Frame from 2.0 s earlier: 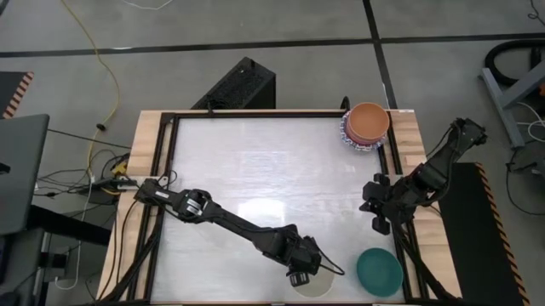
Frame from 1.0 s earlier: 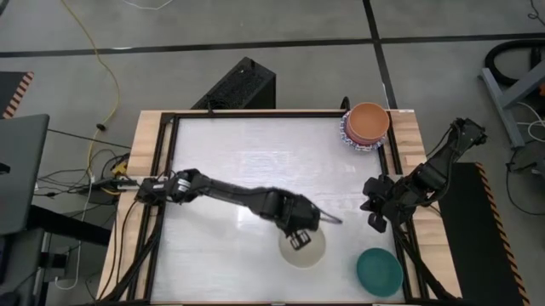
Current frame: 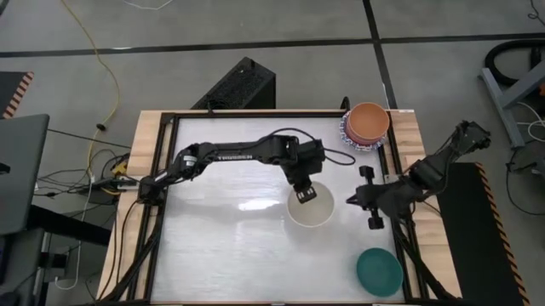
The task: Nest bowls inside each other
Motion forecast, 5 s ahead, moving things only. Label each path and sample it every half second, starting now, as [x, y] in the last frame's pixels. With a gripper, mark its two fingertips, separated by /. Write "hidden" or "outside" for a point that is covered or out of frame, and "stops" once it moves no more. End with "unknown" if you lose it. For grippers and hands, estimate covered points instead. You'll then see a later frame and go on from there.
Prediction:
cream bowl: [310, 204] [305, 196] [308, 178] [315, 173] [321, 169] [319, 171] [321, 178] [321, 179] [324, 158] [342, 123] [365, 112]
robot's left gripper: [308, 190]/[308, 190] [306, 182]/[306, 182] [302, 166]/[302, 166] [308, 159]/[308, 159] [313, 156]/[313, 156] [310, 159]/[310, 159] [311, 158]/[314, 164] [298, 148]/[301, 159] [284, 112]/[286, 125] [259, 86]/[263, 101] [245, 76]/[250, 90]
robot's right gripper: [349, 204]/[349, 202] [333, 197]/[330, 186] [332, 176]/[335, 167] [335, 169]/[340, 162] [338, 166]/[343, 161] [337, 168]/[337, 167] [335, 171]/[336, 171] [335, 171]/[336, 171] [334, 156]/[334, 156] [357, 124]/[357, 124] [382, 116]/[382, 116]

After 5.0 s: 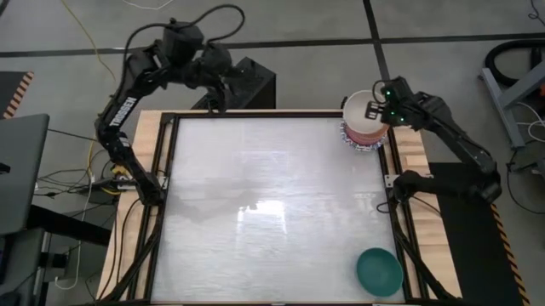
robot's left gripper: [245, 76]/[250, 90] [235, 68]/[241, 82] [235, 68]/[241, 82] [235, 68]/[241, 82] [235, 67]/[241, 82] [235, 67]/[241, 82] [235, 67]/[241, 82] [236, 67]/[241, 82] [232, 63]/[238, 77] [250, 87]/[251, 101] [273, 131]/[275, 145]
robot's right gripper: [382, 116]/[382, 116] [389, 116]/[389, 116] [390, 120]/[390, 120] [383, 127]/[384, 127] [382, 127]/[383, 128] [379, 126]/[385, 130] [378, 124]/[386, 129] [381, 125]/[390, 130] [385, 120]/[392, 123] [383, 132]/[388, 133] [377, 165]/[381, 163]

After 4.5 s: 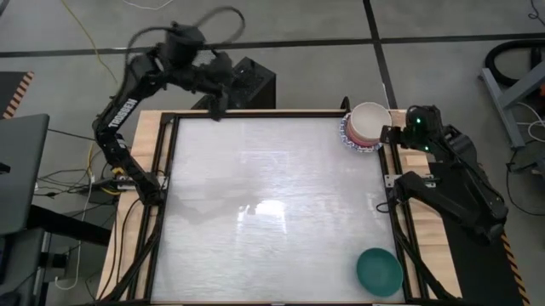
teal bowl: [380, 272] [380, 272] [380, 272] [380, 272] [380, 272] [380, 272] [380, 272] [380, 272] [380, 274] [374, 278] [348, 268]
robot's left gripper: [250, 87]/[251, 101] [273, 131]/[275, 145] [273, 136]/[276, 149] [273, 137]/[277, 151] [272, 136]/[277, 149] [272, 134]/[277, 147] [272, 134]/[277, 148] [271, 135]/[276, 148] [271, 135]/[276, 148] [270, 135]/[274, 150] [252, 129]/[254, 145]
robot's right gripper: [383, 132]/[388, 133] [377, 165]/[381, 163] [379, 187]/[381, 184] [374, 205]/[375, 201] [376, 221]/[376, 215] [375, 245]/[373, 236] [371, 253]/[367, 239] [372, 260]/[367, 246] [367, 260]/[364, 252] [367, 259]/[367, 259] [348, 253]/[348, 252]

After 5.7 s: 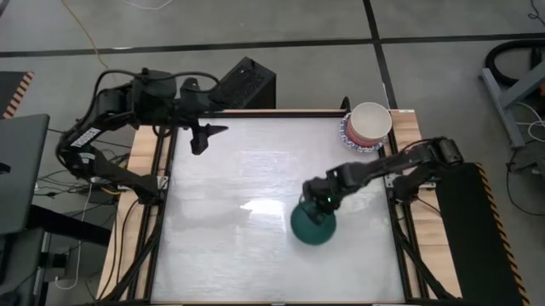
teal bowl: [313, 223] [322, 180] [331, 137] [354, 108] [372, 101] [376, 101] [378, 107] [380, 113] [376, 113] [371, 115] [372, 115]
robot's right gripper: [323, 215]/[323, 215] [323, 179]/[323, 179] [340, 138]/[340, 138] [366, 116]/[367, 116] [389, 113]/[389, 113] [391, 115]/[392, 115] [396, 117]/[396, 117] [386, 134]/[386, 135] [378, 127]/[378, 127] [374, 133]/[374, 133] [377, 128]/[378, 133]

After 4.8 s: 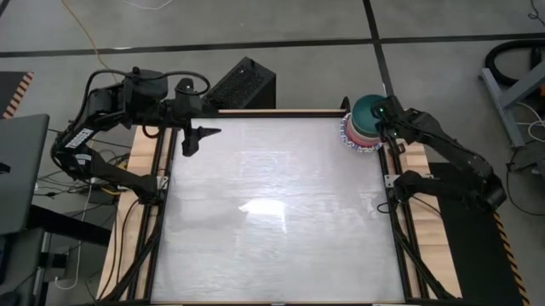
robot's right gripper: [376, 130]/[377, 132] [375, 122]/[378, 130] [376, 119]/[380, 129] [380, 120]/[384, 130] [379, 124]/[385, 134] [378, 122]/[386, 132] [386, 123]/[393, 131] [389, 126]/[390, 126] [387, 130]/[387, 130] [382, 130]/[382, 130] [377, 132]/[378, 132]

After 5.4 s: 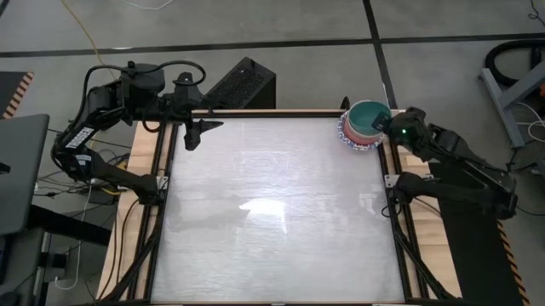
robot's left gripper: [221, 104]/[224, 122] [221, 104]/[224, 121] [220, 105]/[223, 123] [220, 106]/[223, 123] [220, 106]/[223, 123] [220, 105]/[223, 122] [229, 109]/[228, 128] [228, 100]/[226, 119] [228, 119]/[226, 137] [213, 127]/[214, 142] [223, 139]/[224, 151]
robot's right gripper: [381, 121]/[381, 121] [376, 125]/[376, 125] [370, 131]/[370, 131] [367, 124]/[367, 124] [359, 128]/[359, 128] [357, 126]/[357, 126] [365, 111]/[366, 111] [368, 122]/[368, 122] [365, 135]/[365, 135] [374, 139]/[374, 138] [358, 154]/[358, 153]

